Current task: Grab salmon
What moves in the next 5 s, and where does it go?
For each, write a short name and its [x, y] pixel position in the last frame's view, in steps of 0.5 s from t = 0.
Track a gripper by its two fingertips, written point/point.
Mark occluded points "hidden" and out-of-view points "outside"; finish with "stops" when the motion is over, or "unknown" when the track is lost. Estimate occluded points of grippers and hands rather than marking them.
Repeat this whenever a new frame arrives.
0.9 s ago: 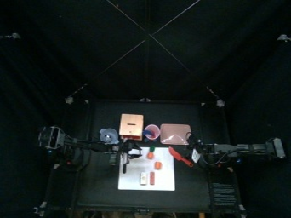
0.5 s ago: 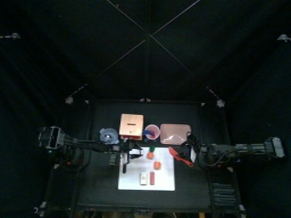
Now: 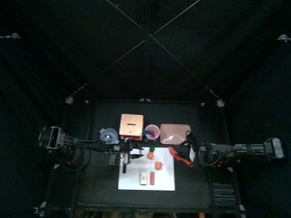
robot's left gripper: [143, 149]/[142, 158] [143, 149]/[142, 158] [143, 149]/[142, 158] [143, 148]/[142, 158] [143, 148]/[142, 158] [140, 148]/[140, 157] [137, 147]/[137, 157] [137, 147]/[136, 157] [136, 147]/[136, 156] stops
robot's right gripper: [176, 154]/[178, 146] [176, 154]/[178, 146] [176, 159]/[177, 150] [169, 169]/[172, 161] [162, 176]/[166, 170] [155, 175]/[159, 170] [153, 172]/[158, 167] [152, 171]/[157, 164] [152, 172]/[159, 167] [148, 178]/[156, 174] [146, 179]/[156, 176]

